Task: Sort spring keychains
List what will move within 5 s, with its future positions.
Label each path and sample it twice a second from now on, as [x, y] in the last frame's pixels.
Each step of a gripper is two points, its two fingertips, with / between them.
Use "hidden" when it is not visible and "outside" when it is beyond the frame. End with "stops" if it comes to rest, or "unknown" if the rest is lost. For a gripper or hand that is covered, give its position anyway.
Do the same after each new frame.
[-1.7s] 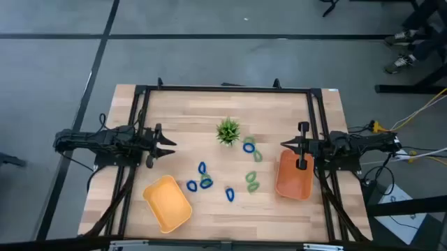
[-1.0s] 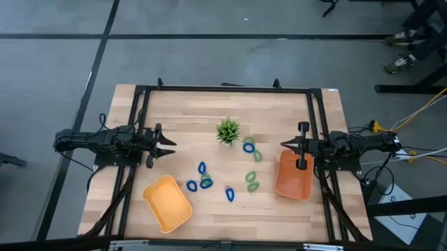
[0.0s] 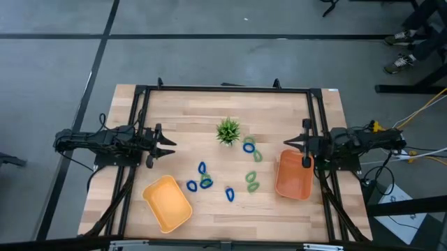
robot's right gripper: [283, 143]/[283, 142] [269, 147]/[269, 146] [256, 155]/[256, 154] [244, 173]/[243, 173] [243, 179]/[242, 178] [243, 174]/[243, 173] [244, 164]/[244, 164] [244, 153]/[243, 150] [249, 153]/[249, 146] [251, 157]/[250, 149] [250, 159]/[250, 155]

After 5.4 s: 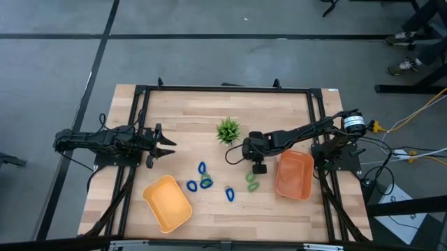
blue spring keychain: hidden hidden [248, 160] [251, 168] [261, 167] [277, 159] [295, 156] hidden hidden hidden hidden
robot's right gripper: [250, 158]/[250, 158] [248, 160]/[248, 160] [249, 165]/[249, 165] [256, 174]/[256, 174] [256, 174]/[256, 173] [277, 164]/[277, 163] [302, 160]/[302, 159] [302, 162]/[302, 161] [300, 176]/[300, 176] [297, 174]/[298, 171] [288, 177]/[290, 171]

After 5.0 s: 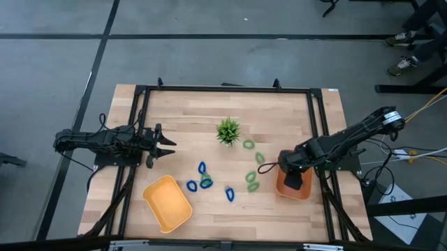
green spring keychain: [249, 144] [249, 144] [249, 144] [249, 144] [249, 144] [249, 145] [249, 146] [242, 152] [234, 160] [226, 168] [227, 173]
green spring keychain: [260, 158] [260, 158] [260, 158] [260, 158] [260, 158] [260, 158] [260, 158] [261, 161] [263, 164] stops
robot's right gripper: [288, 177]/[290, 171] [268, 173]/[269, 167] [252, 164]/[252, 156] [249, 145]/[252, 138] [251, 143]/[254, 138] [252, 145]/[255, 140] [253, 148]/[253, 147] [254, 152]/[254, 151] [246, 159]/[246, 158] [228, 166]/[228, 166] [228, 170]/[228, 169]

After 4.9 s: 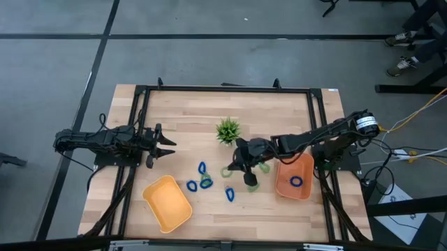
green spring keychain: [226, 172] [228, 177] [225, 175] [223, 161] [223, 158] [222, 157] [221, 158] [213, 161] [193, 175] [179, 184] [172, 189]
robot's left gripper: [177, 146]/[176, 152] [175, 137]/[173, 143] [185, 144]/[183, 148] [209, 152]/[209, 155] [224, 160]/[226, 163] [221, 156]/[223, 159] [221, 158]/[222, 159] [212, 161]/[212, 162] [192, 176]/[192, 177] [177, 184]/[177, 185] [171, 189]/[171, 190]
robot's right gripper: [228, 170]/[228, 169] [229, 175]/[229, 174] [226, 171]/[226, 171] [225, 156]/[225, 155] [225, 153]/[225, 153] [225, 154]/[225, 153] [226, 159]/[226, 156] [226, 163]/[226, 155] stops

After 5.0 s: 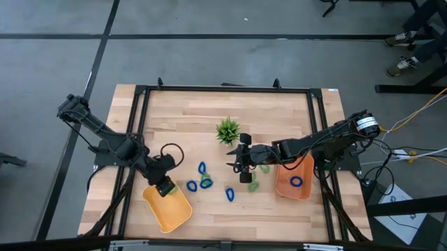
green spring keychain: [172, 189] hidden hidden hidden hidden [169, 204] stops
robot's left gripper: [171, 189]/[171, 190] [169, 194]/[169, 195] [167, 199]/[168, 200] [165, 198]/[167, 200] [166, 195]/[168, 198] [186, 196]/[187, 198] [202, 183]/[203, 183] [207, 173]/[207, 173] [212, 170]/[212, 170] [216, 183]/[216, 183] [220, 185]/[220, 185]
robot's right gripper: [227, 164]/[227, 155] [228, 164]/[228, 155] [228, 164]/[228, 155] [228, 165]/[228, 156] [228, 167]/[228, 159] [230, 177]/[228, 168] [241, 182]/[238, 174] [246, 181]/[245, 173] stops

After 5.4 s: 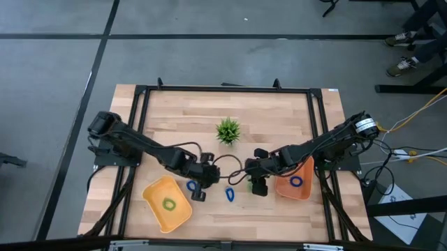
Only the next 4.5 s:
green spring keychain: [251, 177] hidden hidden hidden hidden hidden [242, 176] [230, 171] [220, 164] [213, 155]
robot's left gripper: [214, 181]/[214, 181] [204, 172]/[204, 172] [194, 161]/[194, 161] [194, 160]/[194, 160] [194, 160]/[194, 160] [195, 159]/[195, 159] [195, 153]/[195, 153] [194, 152]/[196, 156] [202, 156]/[206, 159] [205, 154]/[209, 158]
robot's right gripper: [249, 181]/[250, 173] [251, 179]/[252, 172] [251, 179]/[251, 172] [249, 175]/[249, 167] [251, 176]/[251, 168] [249, 173]/[249, 172] [240, 174]/[240, 174] [229, 169]/[228, 168] [221, 159]/[221, 158] [214, 151]/[214, 150]

